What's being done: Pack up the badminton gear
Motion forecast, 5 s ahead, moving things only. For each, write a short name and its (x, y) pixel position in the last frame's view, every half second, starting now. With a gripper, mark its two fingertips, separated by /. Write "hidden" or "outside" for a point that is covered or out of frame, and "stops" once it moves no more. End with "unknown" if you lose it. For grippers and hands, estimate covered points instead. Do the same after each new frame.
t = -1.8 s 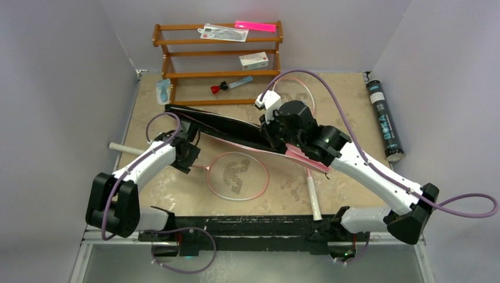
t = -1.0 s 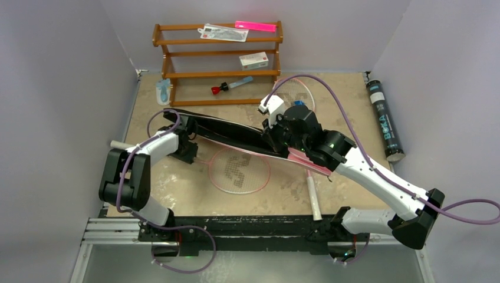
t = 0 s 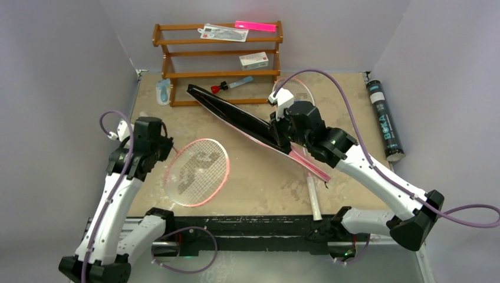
pink badminton racket: (183, 158) (211, 184) (226, 191) (226, 191) (226, 191) (226, 190) (225, 183) (214, 169) (205, 138) (189, 112) (184, 87)
pink and black racket bag: (257, 133) (255, 141) (252, 141) (252, 142) (252, 142) (252, 142) (253, 143) (256, 141) (256, 142) (257, 145) (257, 149)
robot's left gripper: (170, 144)/(171, 142) (181, 118)/(181, 117) (183, 139)/(188, 130) (190, 168)/(206, 155) (204, 172)/(218, 163) (216, 168)/(220, 165) (210, 166)/(211, 165) (199, 152)/(201, 151) (189, 118)/(190, 117) (177, 99)/(178, 98) (169, 69)/(170, 68)
robot's right gripper: (270, 130)/(270, 130) (265, 138)/(265, 138) (264, 138)/(264, 138) (265, 139)/(265, 139) (266, 139)/(266, 139) (266, 138)/(266, 138) (268, 137)/(268, 136) (270, 136)/(270, 136) (270, 138)/(270, 138) (274, 139)/(274, 139) (273, 144)/(273, 144)

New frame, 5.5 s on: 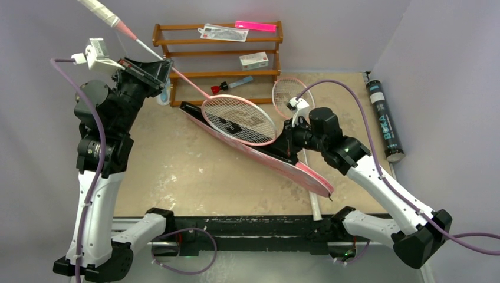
pink badminton racket: (184, 78) (157, 76) (164, 87) (177, 103) (198, 120) (223, 134) (239, 139) (249, 139) (249, 145) (246, 153) (245, 155)
pink and black racket bag: (258, 149) (259, 147) (256, 146) (253, 146) (251, 148) (250, 150) (250, 151) (251, 151) (250, 152) stops
robot's left gripper: (169, 59)/(170, 58) (147, 65)/(148, 64) (157, 78)/(157, 77) (165, 91)/(165, 91) (192, 112)/(192, 111) (213, 124)/(213, 124) (231, 129)/(231, 129) (242, 125)/(243, 125) (241, 132)/(242, 132) (232, 154)/(246, 147) (209, 139)/(226, 132)

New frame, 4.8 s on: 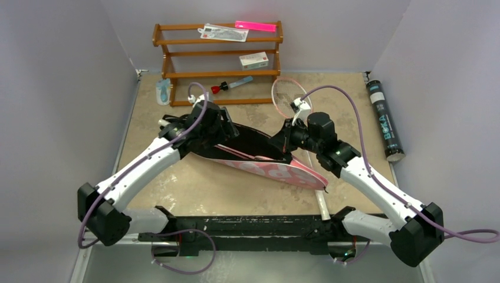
pink badminton racket: (245, 155) (245, 155) (245, 155) hidden hidden hidden hidden hidden (238, 156) (237, 162) (236, 169)
pink badminton racket: (306, 145) (306, 145) (307, 145) (312, 144) (320, 143) stops
pink and black racket bag: (247, 152) (247, 152) (247, 154) (251, 166) (249, 169) (248, 170) (248, 170) (247, 166) (245, 159) (243, 161) (241, 165)
robot's left gripper: (220, 139)/(237, 133) (190, 159)/(205, 147) (190, 163)/(202, 151) (201, 153)/(204, 150) (193, 156)/(197, 153) (178, 162)/(181, 158) (175, 164)/(179, 159) (175, 163)/(178, 158) (177, 147)/(180, 143) (190, 153)/(194, 144) (189, 162)/(192, 154)
robot's right gripper: (270, 139)/(270, 139) (270, 139)/(270, 139) (267, 140)/(268, 140) (244, 140)/(254, 133) (245, 151)/(258, 140) (232, 183)/(243, 167) (226, 189)/(237, 173) (233, 176)/(233, 176) (232, 155)/(232, 155) (228, 152)/(228, 152) (229, 150)/(229, 150)

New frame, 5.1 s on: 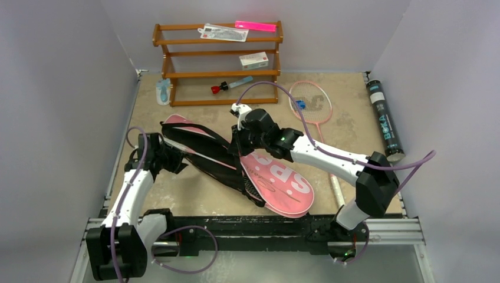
pink badminton racket: (236, 170) (236, 170) (234, 171) (235, 170) (236, 168) (233, 159) (237, 157) (237, 157) (237, 157) hidden hidden
pink and black racket bag: (241, 166) (241, 166) (241, 168) (244, 167) (245, 165) (234, 161) (240, 160) (239, 159) (238, 159) (232, 168) (228, 166)
robot's left gripper: (187, 163)/(190, 155) (179, 161)/(183, 152) (188, 148)/(189, 145) (197, 141)/(198, 137) (204, 137)/(204, 133) (195, 127)/(198, 119) (195, 142)/(199, 134) (203, 170)/(206, 162) (208, 160)/(209, 159) (203, 157)/(203, 157) (199, 149)/(200, 148)
robot's right gripper: (229, 150)/(229, 150) (229, 151)/(229, 151) (228, 152)/(228, 152) (225, 157)/(225, 157) (222, 158)/(222, 158) (227, 145)/(227, 145) (230, 139)/(230, 139) (229, 139)/(229, 139) (229, 139)/(230, 139) (248, 122)/(260, 118) (306, 131)/(320, 136)

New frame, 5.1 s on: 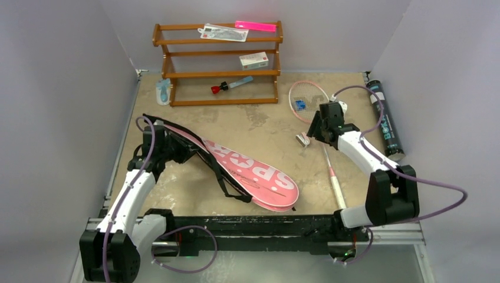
pink badminton racket: (323, 142) (323, 142) (325, 132) (312, 108) (297, 119) (282, 118) (265, 114) (254, 106) (254, 104) (248, 100) (228, 87)
pink and black racket bag: (227, 165) (227, 167) (228, 168) (242, 172) (256, 167) stops
robot's left gripper: (199, 148)/(199, 147) (200, 150)/(200, 150) (201, 153)/(202, 152) (214, 161)/(214, 160) (218, 153)/(224, 146) (217, 144)/(229, 142) (247, 140)/(252, 148) (259, 132)/(262, 137) (264, 129)/(266, 132) (261, 135)/(261, 135) (228, 122)/(230, 122)
robot's right gripper: (312, 133)/(325, 138) (318, 141)/(326, 144) (326, 128)/(326, 128) (312, 107)/(312, 107) (296, 121)/(296, 121) (282, 125)/(282, 125) (264, 124)/(264, 124) (255, 124)/(255, 124) (255, 123)/(255, 123) (253, 125)/(258, 119) (265, 129)/(276, 120)

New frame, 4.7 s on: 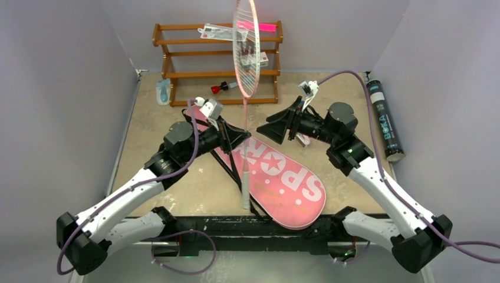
pink badminton racket: hidden hidden hidden hidden hidden hidden hidden (263, 143) (267, 147) (274, 153) (277, 153)
pink badminton racket: (245, 98) (216, 85) (171, 94) (163, 95) (162, 93) (174, 98) (198, 110) (222, 122) (212, 126) (191, 126) (188, 127)
pink and black racket bag: (257, 167) (257, 167) (257, 167) (257, 167) (257, 167) (257, 162) (257, 152) (256, 142) (262, 145) (269, 152) (274, 152)
robot's left gripper: (250, 132)/(251, 133) (216, 119)/(217, 120) (181, 119)/(182, 119) (175, 124)/(176, 124) (172, 122)/(174, 122) (173, 121)/(175, 121) (197, 127)/(198, 128) (205, 123)/(206, 124) (189, 109)/(190, 110) (172, 116)/(172, 116) (181, 123)/(181, 123)
robot's right gripper: (257, 128)/(266, 119) (264, 138)/(273, 131) (240, 179)/(250, 170) (233, 183)/(243, 173) (235, 176)/(242, 170) (243, 162)/(243, 162) (260, 143)/(260, 143) (266, 125)/(266, 125) (267, 135)/(267, 135) (271, 136)/(271, 136) (279, 131)/(279, 131)

